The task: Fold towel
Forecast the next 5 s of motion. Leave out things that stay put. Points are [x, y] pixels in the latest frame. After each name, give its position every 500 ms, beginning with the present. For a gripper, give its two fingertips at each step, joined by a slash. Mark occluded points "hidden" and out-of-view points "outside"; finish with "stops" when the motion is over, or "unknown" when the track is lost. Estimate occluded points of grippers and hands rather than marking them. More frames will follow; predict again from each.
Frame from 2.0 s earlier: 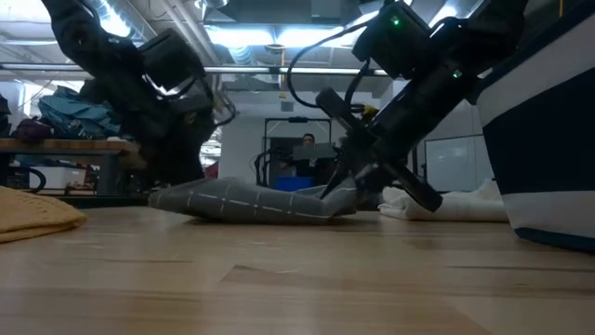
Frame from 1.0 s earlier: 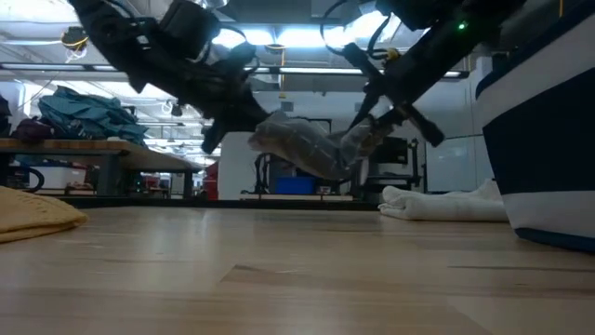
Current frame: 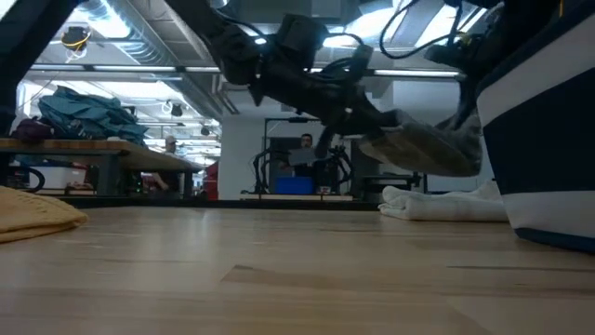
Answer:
gray checked towel: [428, 146] [446, 168] [445, 179] [446, 187] stops
robot's left gripper: [393, 127]/[393, 127] [412, 153]/[412, 153] [393, 171]/[393, 171] [376, 186]/[385, 180] [376, 184]/[384, 179] [369, 182]/[372, 180] [406, 142]/[406, 142] [410, 154]/[410, 154] [394, 184]/[394, 184] stops
robot's right gripper: [456, 131]/[459, 132] [485, 148]/[488, 148] [495, 172]/[499, 172] [522, 180]/[539, 180] [510, 179]/[546, 179] [497, 143]/[531, 142] [459, 109]/[487, 112] [470, 160]/[501, 158] [484, 181]/[515, 173] [486, 211]/[516, 201] [490, 181]/[518, 170]

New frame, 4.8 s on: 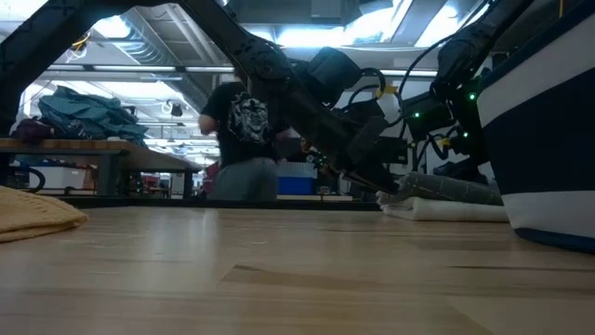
yellow towel: [19, 214] [19, 214] [19, 214] [19, 214] [19, 214] [19, 214] [19, 214] [19, 214] [20, 214] [54, 203] [102, 183]
robot's left gripper: [393, 189]/[393, 189] [390, 160]/[391, 160] [295, 89]/[295, 89] [107, 54]/[106, 53] [2, 58]/[1, 57] outside outside outside outside [53, 133]/[51, 133] [178, 70]/[178, 70]
robot's right gripper: [492, 206]/[521, 195] [459, 139]/[488, 136] [420, 121]/[444, 131] [316, 63]/[334, 95] [252, 96]/[273, 136] [192, 73]/[216, 121] [184, 58]/[208, 107] [186, 64]/[211, 112] stops

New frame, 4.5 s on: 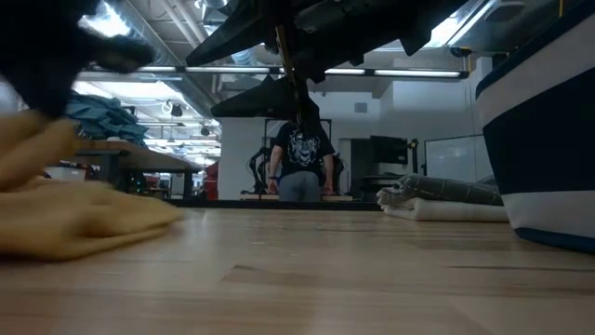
yellow towel: [54, 203] [102, 183] [150, 163] [198, 142] [203, 138] [225, 134] [247, 117] [261, 116] [273, 119] [264, 103] [261, 74]
robot's left gripper: [53, 133]/[51, 133] [178, 70]/[178, 70] [207, 66]/[207, 66] [233, 35]/[233, 35] [237, 27]/[237, 27] [253, 20]/[253, 21] outside outside outside outside outside
robot's right gripper: [187, 65]/[211, 113] [187, 65]/[211, 113] [191, 72]/[223, 125] [196, 76]/[228, 127] [212, 107]/[247, 150] [219, 114]/[254, 156] [241, 41]/[267, 80] [299, 37]/[321, 58] [279, 4]/[296, 29] [329, 30]/[349, 48] outside/[331, 23]

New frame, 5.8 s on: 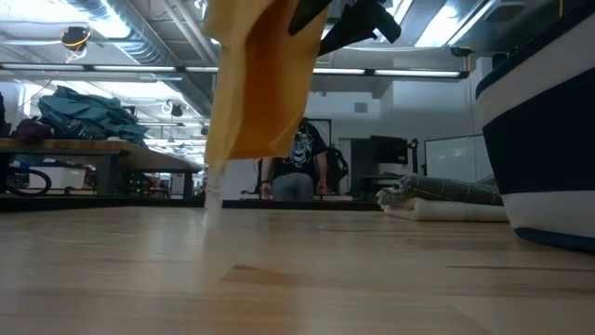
robot's right gripper: [288, 39]/[314, 58] [264, 63]/[292, 85] [238, 82]/[268, 109] [233, 50]/[265, 98] [241, 62]/[274, 88] [239, 73]/[272, 97] [217, 101]/[253, 120] [207, 108]/[242, 129] [202, 104]/[234, 126] [211, 120]/[219, 126] [200, 120]/[201, 120]

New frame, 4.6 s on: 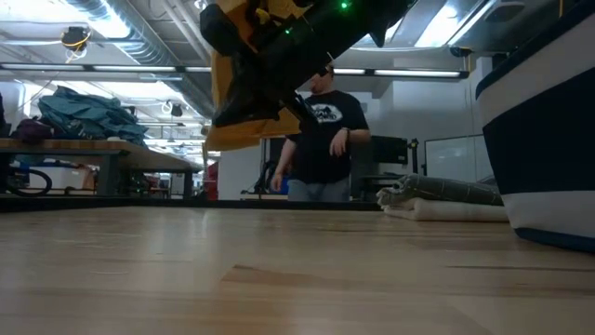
yellow towel: [259, 54] [255, 53] [251, 51] [245, 52] [239, 52] [228, 52] [246, 54] [246, 55] [241, 55] [254, 56] [237, 56]
robot's right gripper: [214, 122]/[215, 124] [195, 115]/[196, 116] [192, 109]/[193, 110] [185, 98]/[206, 119] [207, 95]/[233, 112] [190, 73]/[216, 95] [168, 55]/[197, 86] [240, 105]/[267, 120] [211, 103]/[236, 122] [219, 100]/[243, 118] [220, 114]/[245, 131]

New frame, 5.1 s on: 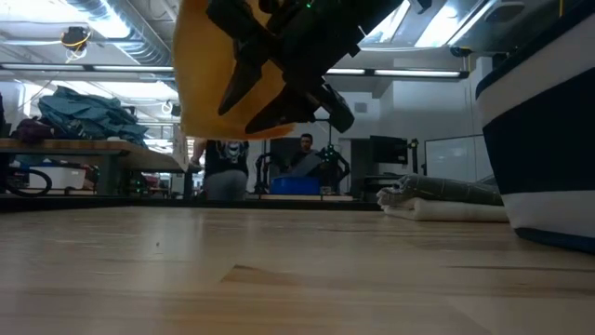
yellow towel: [232, 56] [253, 56] [246, 59] [239, 63] [237, 66] [241, 84] [218, 113] [166, 131] [257, 158] [282, 143] [280, 143]
robot's left gripper: outside outside outside outside outside outside outside outside [117, 87]/[101, 84] [117, 168]/[110, 173] [164, 168]/[162, 173]
robot's right gripper: [220, 113]/[246, 131] [225, 109]/[250, 125] [239, 103]/[263, 117] [232, 118]/[254, 132] [236, 124]/[250, 133] [253, 138]/[253, 138] [315, 167]/[315, 167] [329, 141]/[329, 140] [340, 50]/[340, 50] outside outside

